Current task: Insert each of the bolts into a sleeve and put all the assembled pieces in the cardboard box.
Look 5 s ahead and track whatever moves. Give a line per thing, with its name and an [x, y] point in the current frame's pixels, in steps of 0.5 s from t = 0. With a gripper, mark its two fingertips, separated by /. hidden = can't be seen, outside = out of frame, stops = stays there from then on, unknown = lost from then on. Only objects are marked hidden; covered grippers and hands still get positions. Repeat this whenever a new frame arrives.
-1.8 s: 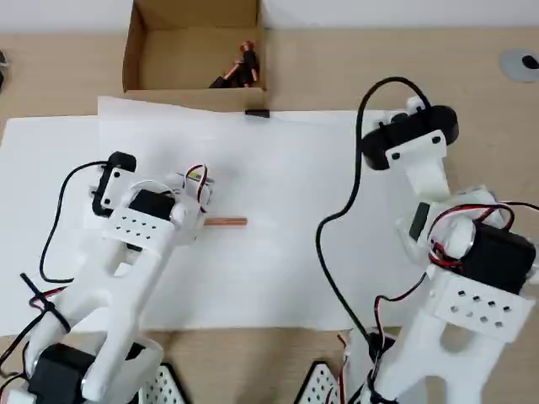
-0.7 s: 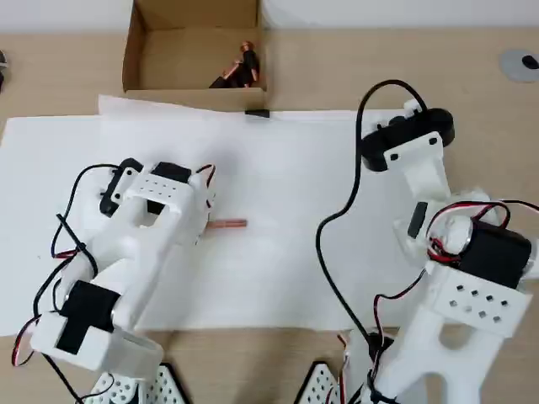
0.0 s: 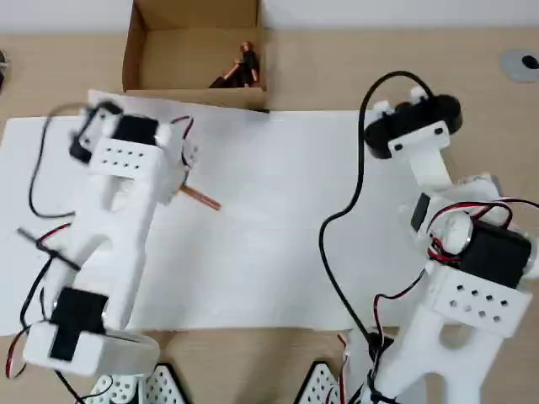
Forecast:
copper bolt: [192, 193] [131, 184] [123, 185] [128, 187] [133, 192] [138, 212] [140, 226] stops
left gripper: [172, 188]/[179, 178] [118, 169]/[129, 164] [116, 166]/[128, 165] [125, 166]/[137, 168] [126, 172]/[139, 172] [131, 193]/[143, 192] [133, 207]/[146, 207] stops
right gripper: [410, 205]/[423, 201] [388, 167]/[407, 158] [315, 138]/[337, 124] [247, 118]/[270, 99] [248, 123]/[271, 102] [250, 124]/[270, 102] [252, 124]/[269, 102] [255, 123]/[270, 104] [255, 123]/[267, 107] [256, 124]/[264, 111] [258, 120]/[265, 109]

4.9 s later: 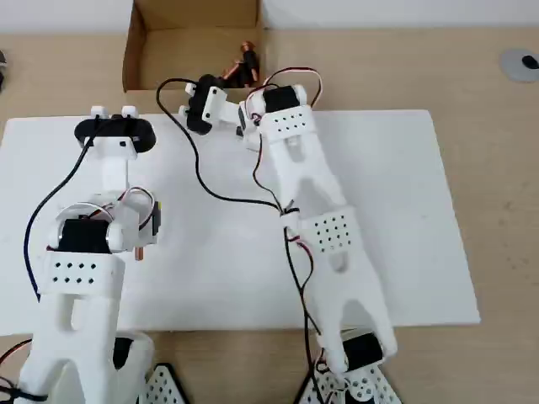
copper bolt: [138, 227] [129, 227] [120, 226] [116, 226] [134, 230] [151, 234] [164, 192] [180, 176] [197, 188] [203, 170] [197, 167]
black sleeve: hidden hidden hidden hidden hidden [256, 178] [247, 192] [242, 198] [242, 191] [242, 189] [221, 206]
left gripper: [132, 209]/[145, 209] [120, 210]/[133, 208] [108, 211]/[120, 206] [102, 212]/[114, 206] [121, 213]/[134, 209] [141, 215]/[153, 212] [150, 173]/[166, 169] [167, 162]/[186, 159] [188, 181]/[209, 181] [193, 158]/[216, 161] [184, 152]/[209, 154]
right gripper: [256, 124]/[263, 112] [268, 105]/[276, 95] [279, 86]/[290, 78] [286, 79]/[298, 73] [271, 123]/[284, 116] [255, 166]/[270, 160] [240, 198]/[256, 190] [233, 203]/[251, 193] [232, 196]/[250, 186] [232, 194]/[250, 183] [213, 212]/[230, 199]

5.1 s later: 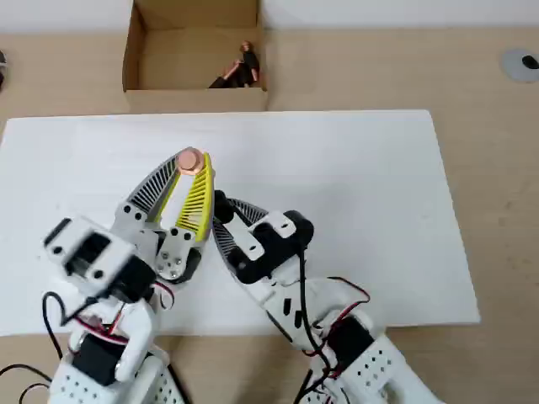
copper bolt: [195, 167] [181, 174] [187, 181] [184, 175] [191, 177] [201, 183] [210, 190] [220, 197] [229, 207] [227, 210] [223, 206]
left gripper: [181, 151]/[207, 153] [163, 160]/[187, 157] [164, 166]/[189, 162] [159, 161]/[184, 155] [167, 163]/[191, 156] [181, 172]/[202, 167] [195, 182]/[213, 180] [209, 193]/[225, 193] [217, 197]/[236, 202] [200, 190]/[222, 193] [178, 187]/[205, 187]

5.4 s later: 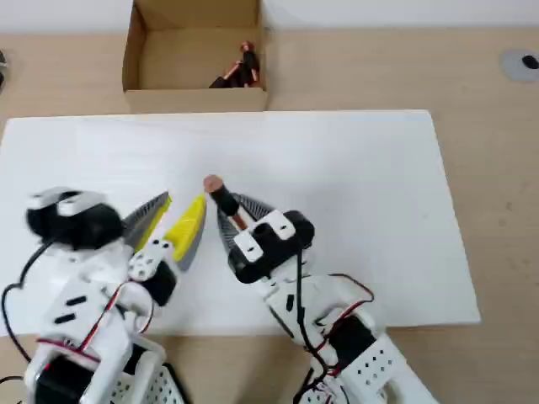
copper bolt: [226, 203] [232, 178] [228, 83] hidden hidden hidden hidden hidden [230, 78] stops
black sleeve: [224, 200] [232, 176] [227, 82] hidden hidden hidden hidden hidden [232, 77] stops
left gripper: [168, 193]/[203, 194] [91, 195]/[121, 180] [123, 222]/[143, 216] [138, 231]/[151, 229] [140, 227]/[151, 225] [142, 224]/[151, 222] [142, 223]/[150, 221] [142, 224]/[149, 223] [141, 226]/[148, 225] [142, 231]/[149, 230] [145, 239]/[152, 238]
right gripper: [217, 206]/[233, 194] [224, 182]/[240, 168] [220, 88]/[235, 78] [220, 55]/[235, 46] [222, 61]/[238, 54] [225, 68]/[241, 62] [238, 70]/[254, 64] [258, 69]/[275, 63] [279, 67]/[296, 62] [328, 110]/[344, 107] [350, 164]/[366, 162]

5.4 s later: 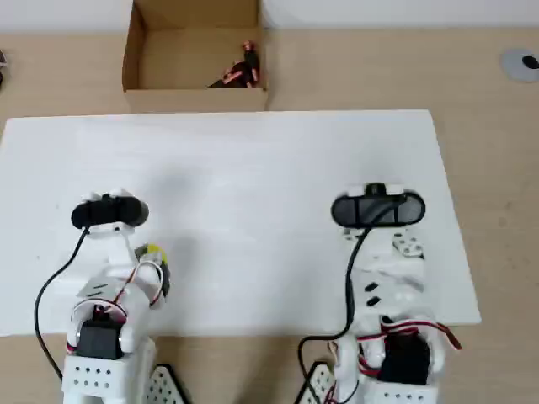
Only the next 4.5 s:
right gripper: [368, 207]/[384, 206] [358, 226]/[367, 226] [366, 228]/[373, 228] stops

